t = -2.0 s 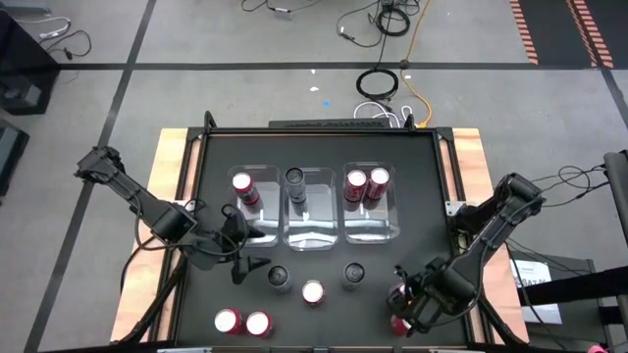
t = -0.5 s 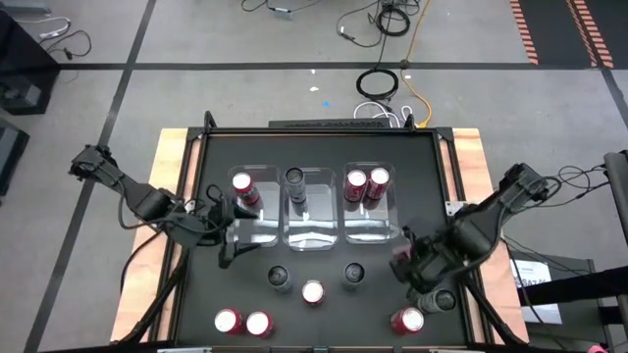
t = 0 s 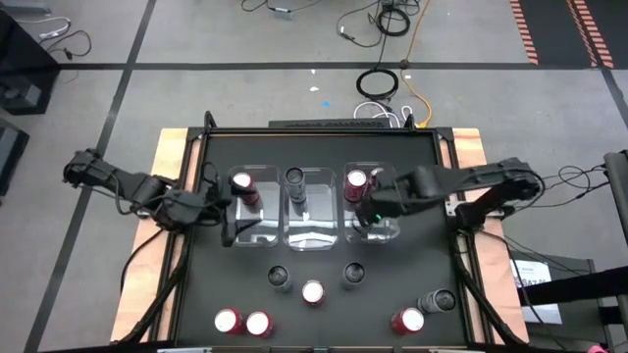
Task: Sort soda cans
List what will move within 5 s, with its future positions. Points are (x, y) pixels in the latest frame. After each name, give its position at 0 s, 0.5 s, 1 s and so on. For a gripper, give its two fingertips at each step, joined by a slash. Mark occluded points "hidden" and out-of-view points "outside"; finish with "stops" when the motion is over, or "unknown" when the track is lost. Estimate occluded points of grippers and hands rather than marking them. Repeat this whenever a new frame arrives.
dark red soda can: (367, 213) (352, 209) (355, 207) stops
robot's left gripper: (258, 193)/(263, 220) (249, 179)/(257, 206) (240, 173)/(248, 200) (240, 172)/(248, 199) (240, 172)/(248, 199) (240, 172)/(248, 199) (245, 175)/(254, 201) (268, 209)/(280, 235) (262, 238)/(284, 255) (265, 260)/(288, 274) (267, 263)/(290, 276)
robot's right gripper: (368, 212)/(387, 205) (346, 209)/(364, 200) (348, 209)/(366, 204) (350, 205)/(368, 200) (348, 205)/(367, 201) (345, 206)/(366, 201) (354, 201)/(377, 195) (379, 241)/(401, 234) (397, 275)/(419, 265) (405, 291)/(428, 282) (404, 293)/(427, 284)

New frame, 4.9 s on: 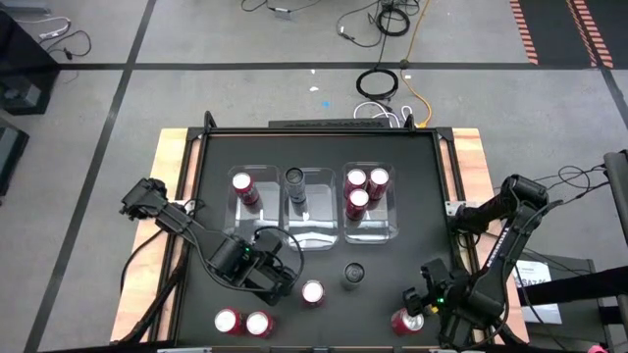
silver can with black top: (280, 278) (280, 278) (280, 278) (280, 278) (280, 278) (284, 257) (306, 220) (317, 197) (321, 188) stops
robot's left gripper: (265, 262)/(289, 275) (268, 266)/(291, 281) (269, 267)/(291, 282) (270, 269)/(290, 284) (272, 272)/(288, 285) (278, 250)/(293, 266) (306, 194)/(316, 212) (316, 174)/(321, 191) stops
robot's right gripper: (404, 293)/(427, 284) (404, 293)/(427, 284) (404, 293)/(427, 284) (404, 293)/(427, 284) (404, 293)/(427, 284) (404, 293)/(426, 284) (398, 288)/(421, 281) (392, 286)/(415, 280) stops

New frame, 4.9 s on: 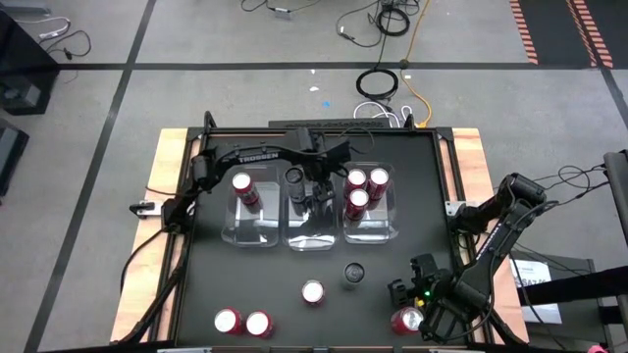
robot's left gripper: (317, 173)/(324, 189) (317, 172)/(325, 189) (314, 164)/(322, 182) (295, 159)/(302, 179) (289, 213)/(290, 239) (293, 261)/(291, 288) (263, 245)/(258, 268) (260, 242)/(254, 265) stops
robot's right gripper: (389, 286)/(412, 281) (389, 286)/(412, 281) (389, 286)/(411, 281) (390, 281)/(412, 273) (378, 277)/(398, 258) (359, 282)/(375, 260) (350, 284)/(367, 262) (346, 286)/(364, 265) (346, 279)/(365, 260) (348, 278)/(361, 264) (348, 272)/(361, 259)

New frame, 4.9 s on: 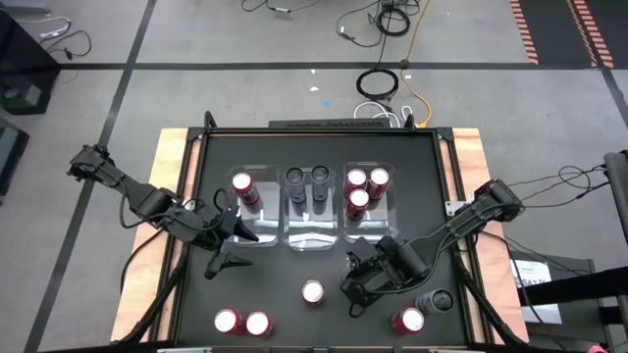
silver can with black top: (355, 267) (335, 246) (315, 226) (299, 213) (297, 210) stops
robot's left gripper: (260, 242)/(254, 265) (260, 242)/(254, 265) (262, 240)/(252, 265) (262, 240)/(252, 265) (262, 240)/(253, 265) (262, 240)/(253, 265) (262, 240)/(253, 265) (262, 236)/(255, 261) (264, 207)/(266, 233) (266, 200)/(269, 226) (265, 201)/(269, 225)
robot's right gripper: (349, 275)/(361, 262) (335, 246)/(346, 231) (305, 219)/(315, 205) (295, 214)/(304, 200) (290, 212)/(299, 198) (290, 212)/(299, 195) (291, 207)/(301, 190) (330, 197)/(345, 183) (365, 248)/(384, 240) (420, 288)/(442, 285) (433, 297)/(454, 292)

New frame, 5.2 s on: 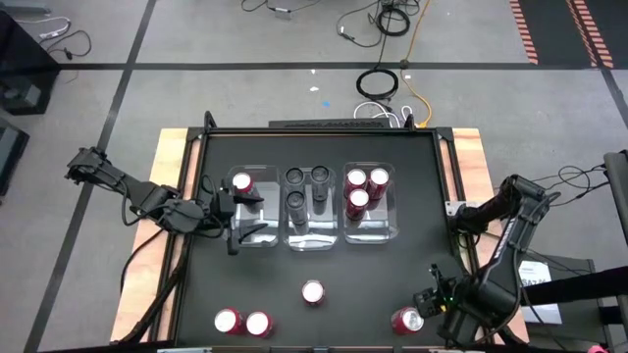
silver can with black top: (435, 301) (435, 301) (435, 301) (425, 286) (383, 244) (338, 212) (328, 207) (322, 204) stops
robot's right gripper: (431, 300)/(452, 294) (429, 304)/(450, 298) (430, 307)/(449, 301) (439, 295)/(457, 290) (395, 248)/(410, 240) (340, 211)/(352, 201) (329, 205)/(341, 194) (319, 206)/(331, 194) (317, 206)/(330, 193) (314, 202)/(330, 188) (332, 210)/(350, 196)

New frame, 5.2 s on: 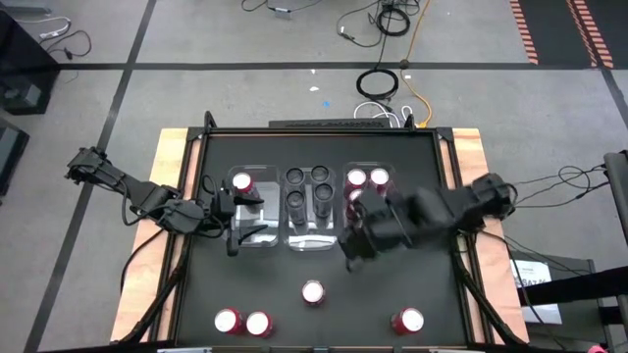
robot's right gripper: (343, 230)/(362, 216) (387, 292)/(408, 282) (406, 313)/(428, 306) (407, 313)/(428, 306) (405, 314)/(429, 306) (372, 285)/(396, 278) (317, 282)/(334, 260) (308, 278)/(325, 259) (309, 283)/(324, 262) (308, 298)/(319, 273) (309, 302)/(317, 276)

